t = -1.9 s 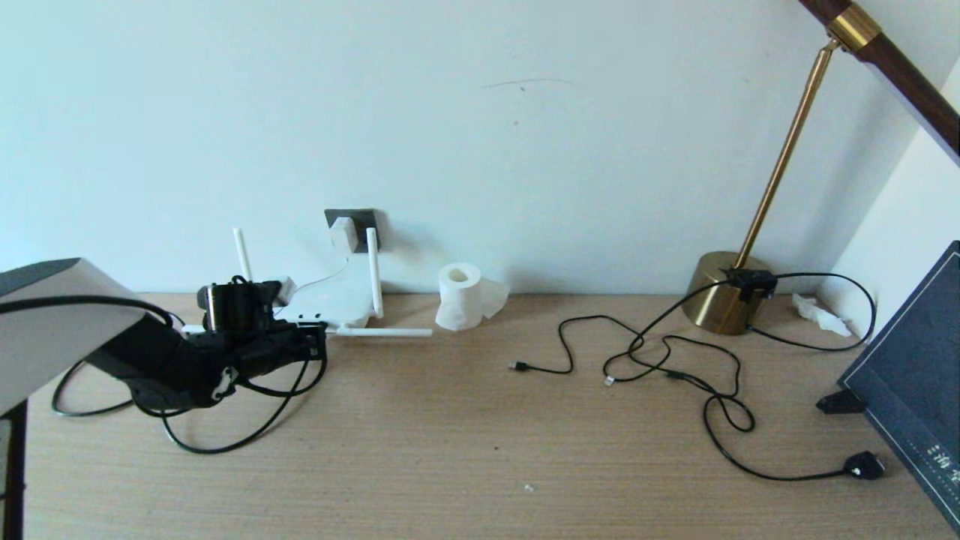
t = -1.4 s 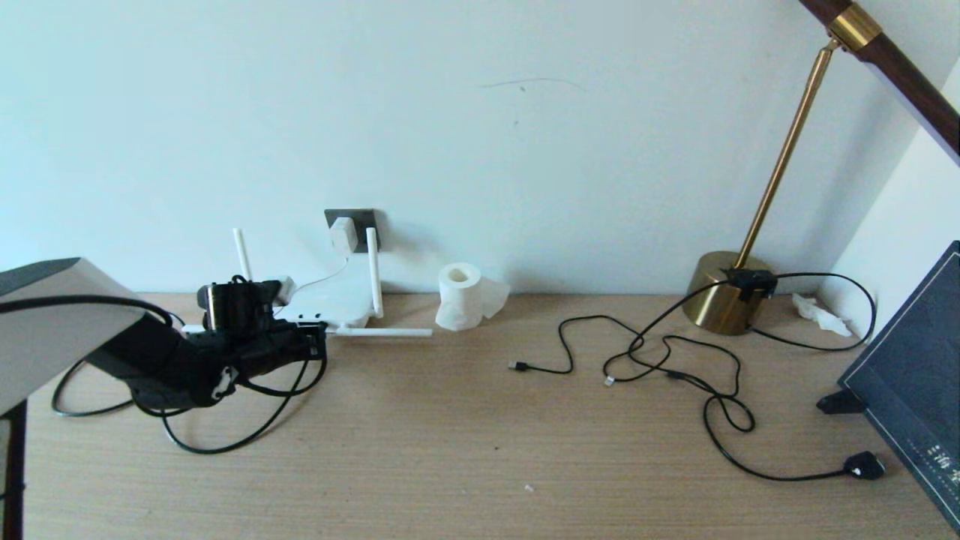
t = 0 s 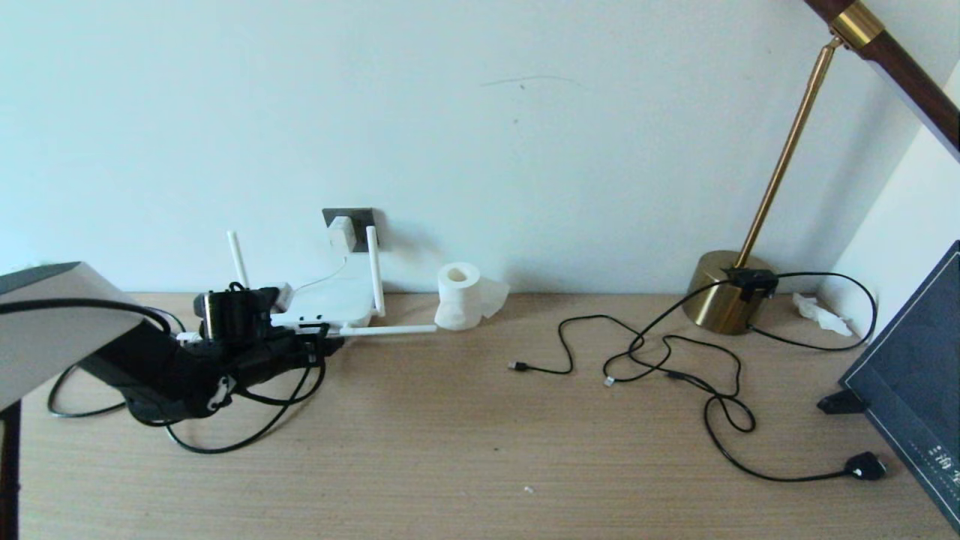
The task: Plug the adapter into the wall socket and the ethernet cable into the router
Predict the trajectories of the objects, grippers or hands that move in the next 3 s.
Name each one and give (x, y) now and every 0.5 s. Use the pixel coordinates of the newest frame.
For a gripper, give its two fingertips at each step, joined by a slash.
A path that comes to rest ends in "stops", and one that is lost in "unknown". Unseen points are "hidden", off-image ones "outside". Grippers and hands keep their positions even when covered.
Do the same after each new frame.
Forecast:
robot's left gripper: (292, 340)/(340, 340) (286, 344)/(339, 345) (272, 323)/(331, 326) (242, 285)/(277, 289) (97, 483)/(101, 484) outside outside

